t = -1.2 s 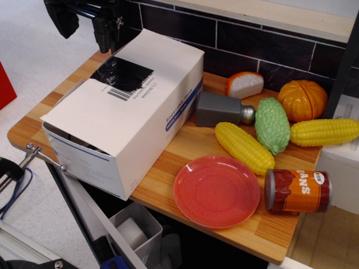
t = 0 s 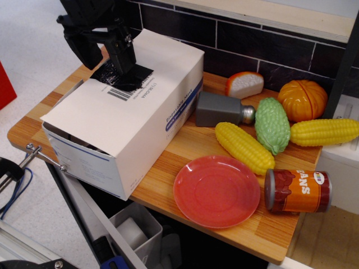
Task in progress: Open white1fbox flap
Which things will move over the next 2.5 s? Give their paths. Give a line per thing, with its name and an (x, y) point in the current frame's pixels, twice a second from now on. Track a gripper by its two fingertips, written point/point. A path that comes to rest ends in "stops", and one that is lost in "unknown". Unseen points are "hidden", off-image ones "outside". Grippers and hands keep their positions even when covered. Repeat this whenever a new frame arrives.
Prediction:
white box flap with black tape: (126, 90) (126, 84) (127, 79) (138, 74) (155, 70) (181, 82)
black robot gripper: (92, 68)/(125, 73) (100, 60)/(134, 63) (109, 52)/(143, 52) (137, 37)/(180, 38) (179, 17)/(234, 23) (209, 47)/(265, 58)

